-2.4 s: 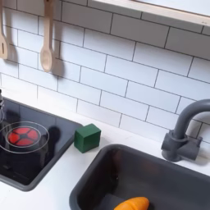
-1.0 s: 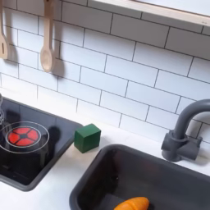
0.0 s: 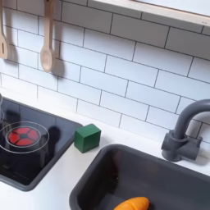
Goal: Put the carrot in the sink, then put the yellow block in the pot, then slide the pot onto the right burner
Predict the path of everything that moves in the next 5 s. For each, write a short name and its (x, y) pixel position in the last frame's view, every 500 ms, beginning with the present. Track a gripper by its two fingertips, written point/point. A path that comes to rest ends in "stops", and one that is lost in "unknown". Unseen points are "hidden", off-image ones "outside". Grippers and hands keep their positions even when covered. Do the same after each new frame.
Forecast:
silver metal pot: (1, 102) (1, 102) (1, 102) (1, 102) (1, 102) (1, 102) (1, 102) (1, 102) (1, 110) (2, 117) (5, 119)
gripper: outside outside outside outside outside outside outside outside outside (18, 122)/(19, 122) (25, 118)/(26, 118)

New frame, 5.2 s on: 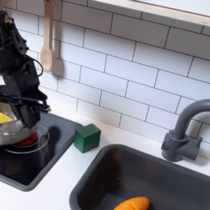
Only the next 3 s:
silver metal pot: (7, 119) (13, 121) (12, 123) (10, 124) (9, 125) stops
yellow block: (3, 120) (9, 122) (9, 125) (8, 127) (7, 128) stops
gripper: (31, 118)/(32, 118) (41, 120)/(42, 120) (41, 127)/(42, 127) (38, 132)/(39, 132) (38, 134)/(39, 134) (38, 135)/(43, 137) (30, 121)/(51, 128)

